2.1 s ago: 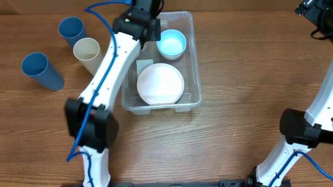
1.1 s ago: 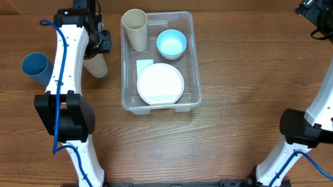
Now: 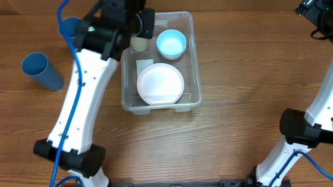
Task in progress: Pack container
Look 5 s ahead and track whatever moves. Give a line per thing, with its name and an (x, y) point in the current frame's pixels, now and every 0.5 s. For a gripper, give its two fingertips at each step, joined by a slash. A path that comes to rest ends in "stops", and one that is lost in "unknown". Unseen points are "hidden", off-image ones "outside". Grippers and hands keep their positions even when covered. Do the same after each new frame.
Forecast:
blue cup: (76, 37) (76, 37) (76, 37) (76, 37) (76, 37) (76, 38) (75, 38) hidden (139, 46) stops
robot's left gripper: (142, 17)/(142, 17) (141, 14)/(141, 14) (140, 10)/(140, 10) (126, 4)/(151, 7) (83, 18)/(115, 15) (72, 27)/(90, 21) (87, 35)/(87, 35) (133, 48)/(133, 48) (148, 45)/(149, 45) (149, 47)/(149, 47) (146, 47)/(149, 48)

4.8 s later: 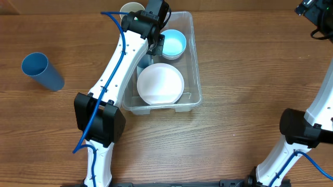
blue cup: (43, 72) (43, 72) (43, 72) (43, 72) (56, 73) (132, 42) (137, 45) stops
robot's left gripper: (145, 47)/(150, 48) (142, 41)/(153, 43) (91, 27)/(116, 26) (33, 60)/(56, 48) (63, 63)/(63, 63) (143, 27)/(143, 27) (150, 35)/(151, 35) (129, 28)/(154, 34) (96, 35)/(137, 41) (37, 105)/(86, 111) (69, 88)/(104, 90)

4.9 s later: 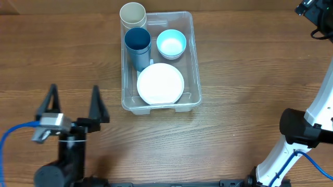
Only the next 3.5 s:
robot's left gripper: (54, 85)/(93, 84) (77, 102)/(107, 103) (87, 110)/(114, 109) stops
robot's right gripper: (306, 11)/outside (306, 11)/outside (306, 11)/outside (305, 11)/(332, 32) (270, 27)/(301, 40) (240, 105)/(271, 100) (231, 105)/(259, 100) (230, 107)/(258, 104)

